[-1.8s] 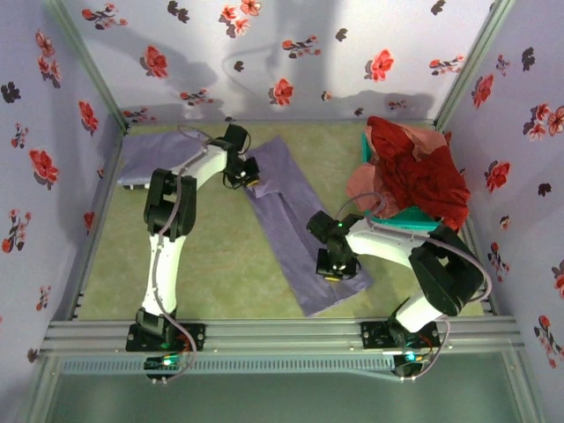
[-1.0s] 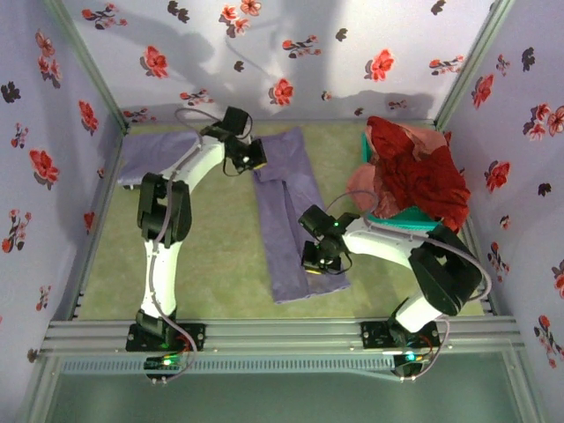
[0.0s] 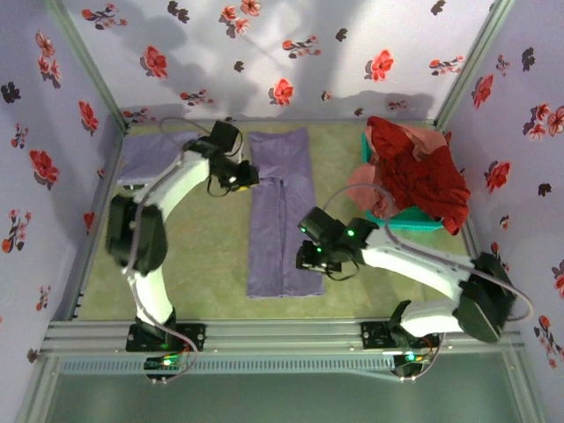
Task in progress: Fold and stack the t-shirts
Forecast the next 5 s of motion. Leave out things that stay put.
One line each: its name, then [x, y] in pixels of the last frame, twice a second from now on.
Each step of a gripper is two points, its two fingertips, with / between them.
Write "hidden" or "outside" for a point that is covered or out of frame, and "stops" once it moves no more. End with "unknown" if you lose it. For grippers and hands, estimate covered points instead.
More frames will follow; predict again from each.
purple t-shirt with printed text: [283, 214] [283, 214] [283, 214] [283, 212] [282, 200] [282, 188] stops
robot's left gripper: [250, 186]/[257, 184] [235, 285]/[247, 282] [245, 287]/[257, 284] [258, 276]/[258, 276] [257, 214]/[257, 214] [250, 206]/[251, 206] [245, 198]/[251, 195] [247, 198]/[247, 197] [256, 208]/[257, 207] [259, 167]/[263, 164] [247, 231]/[256, 227]
robot's right gripper: [301, 265]/[312, 267] [320, 282]/[336, 286] [314, 283]/[327, 286] [320, 275]/[321, 275] [322, 217]/[323, 217] [316, 201]/[316, 201] [313, 187]/[324, 192] [310, 196]/[316, 199] [310, 203]/[312, 203] [311, 164]/[315, 166] [311, 226]/[323, 228]

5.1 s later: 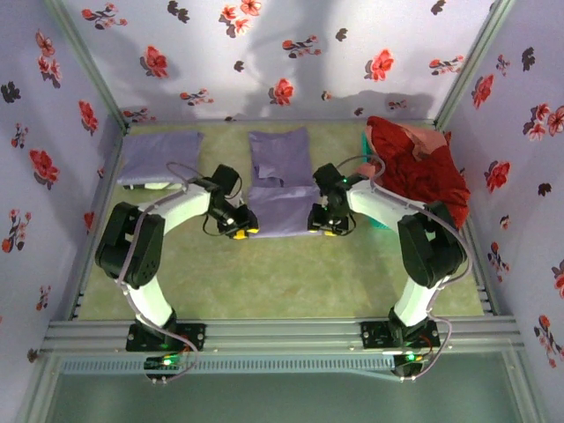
purple t-shirt with printed text: [282, 184] [282, 184] [282, 185] [279, 217] [274, 227] [273, 214] [271, 201] [271, 195] [272, 196] [271, 202] [265, 213]
robot's left gripper: [248, 234]/[256, 230] [249, 237]/[258, 234] [256, 233]/[256, 233] [245, 281]/[245, 281] [245, 261]/[246, 261] [243, 200]/[244, 199] [241, 191]/[241, 191] [227, 177]/[234, 166] [251, 203]/[255, 199] [243, 224]/[248, 220] [249, 184]/[254, 180]
robot's right gripper: [313, 230]/[325, 232] [312, 231]/[324, 233] [316, 230]/[317, 230] [313, 279]/[314, 279] [312, 257]/[313, 257] [314, 203]/[315, 204] [301, 173]/[302, 174] [301, 162]/[317, 169] [290, 200]/[297, 203] [285, 233]/[294, 236] [299, 192]/[309, 193]

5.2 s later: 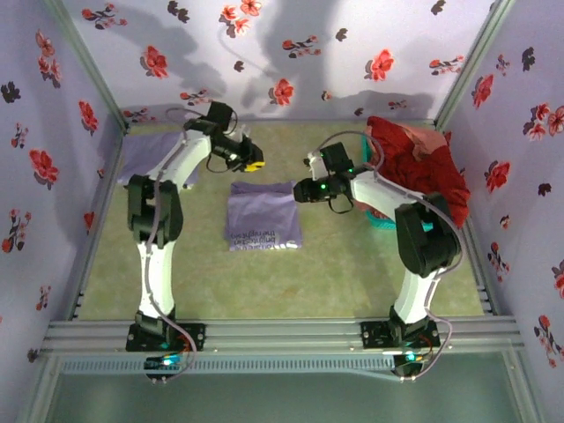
purple t-shirt with printed text: [264, 217] [265, 216] [267, 216] [269, 216] [273, 216] [274, 215] [275, 214] [275, 214] [269, 209] [268, 204] [268, 199]
robot's left gripper: [260, 167]/[264, 164] [278, 185]/[280, 184] [280, 190]/[281, 189] [280, 196]/[281, 195] [281, 196]/[281, 196] [253, 183]/[263, 177] [233, 194]/[245, 192] [244, 199]/[245, 199] [241, 182]/[241, 182] stops
robot's right gripper: [295, 196]/[305, 195] [287, 190]/[297, 188] [292, 195]/[294, 194] [291, 182]/[292, 182] [289, 184]/[290, 184] [293, 188]/[294, 188] [294, 189]/[295, 189] [294, 189]/[295, 189] [295, 190]/[296, 190] [297, 190]/[298, 190] [298, 174]/[298, 174]

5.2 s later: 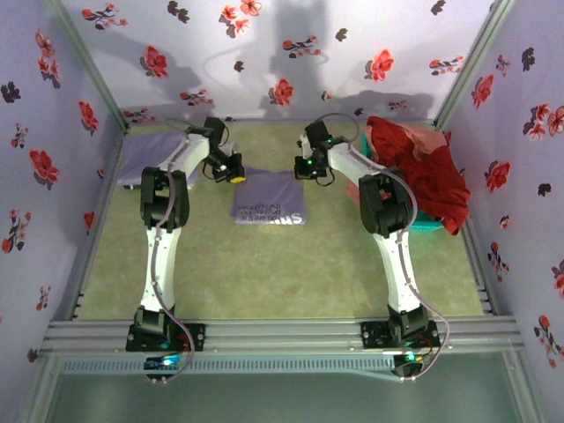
purple t-shirt with printed text: [269, 197] [264, 190] [265, 187] [268, 185] [269, 184] [269, 184] [273, 186] [230, 167] [199, 155] [176, 145] [168, 145]
robot's left gripper: [243, 181]/[244, 180] [247, 157]/[248, 157] [249, 160]/[250, 160] [249, 162]/[252, 160] [230, 157]/[248, 152] [234, 188]/[252, 187] [249, 191]/[250, 191] [211, 158]/[212, 158] [179, 137]/[181, 137] [161, 133]/[162, 132] [144, 136]/[146, 136]
robot's right gripper: [297, 177]/[298, 177] [299, 179]/[300, 179] [301, 179]/[301, 179] [305, 173]/[306, 173] [300, 158]/[323, 162] [310, 153]/[336, 157] [322, 166]/[348, 170] [326, 171]/[352, 176] [326, 171]/[352, 176] [325, 167]/[351, 172] [323, 165]/[348, 170]

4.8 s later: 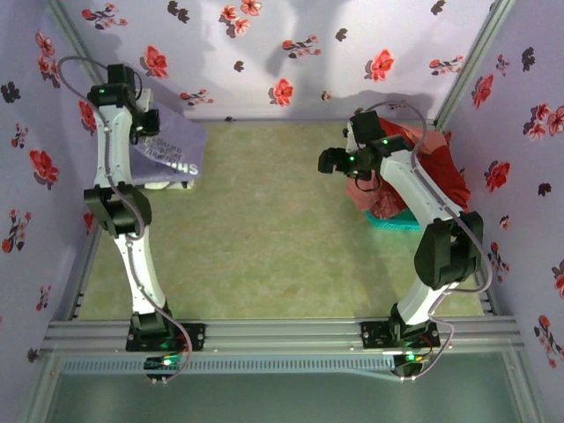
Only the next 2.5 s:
purple t-shirt with printed text: [170, 139] [165, 152] [161, 158] stops
teal plastic basket: [403, 182] [403, 182] [403, 182] [403, 182] [404, 176] [405, 169]
red t-shirt: [420, 174] [420, 174] [420, 174] [420, 174] [420, 167] [420, 161]
pink t-shirt: [392, 174] [392, 174] [392, 174] [392, 174] [393, 167] [394, 160]
robot's left gripper: [150, 133]/[152, 133] [143, 153]/[144, 152] [125, 176]/[150, 165] [126, 169]/[158, 164] [149, 203]/[178, 198] [157, 194]/[186, 191]
robot's right gripper: [324, 167]/[349, 172] [322, 165]/[348, 170] [325, 170]/[354, 175] [373, 195]/[407, 200] [389, 192]/[420, 200] [389, 179]/[420, 186]

